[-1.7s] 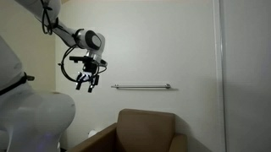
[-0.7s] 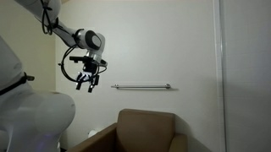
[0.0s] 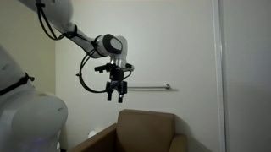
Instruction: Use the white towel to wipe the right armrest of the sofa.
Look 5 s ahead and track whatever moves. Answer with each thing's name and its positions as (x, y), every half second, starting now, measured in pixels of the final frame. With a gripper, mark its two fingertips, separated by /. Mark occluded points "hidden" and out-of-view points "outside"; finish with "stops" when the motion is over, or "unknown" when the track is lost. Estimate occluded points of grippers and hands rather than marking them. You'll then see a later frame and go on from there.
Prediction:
gripper: (120, 102)/(110, 101) (147, 123)/(136, 119) (147, 124)/(137, 120) (165, 145)/(154, 137) outside/(166, 150) outside outside outside outside outside outside

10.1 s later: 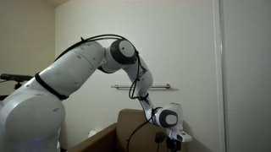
white towel: hidden hidden hidden (164, 150) (169, 149) (171, 148) (169, 150) (167, 150) hidden hidden hidden

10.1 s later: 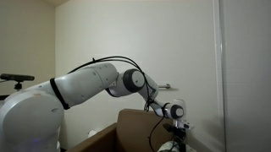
white towel: (175, 148) hidden hidden hidden hidden hidden hidden hidden (172, 148) (172, 149) (170, 150)

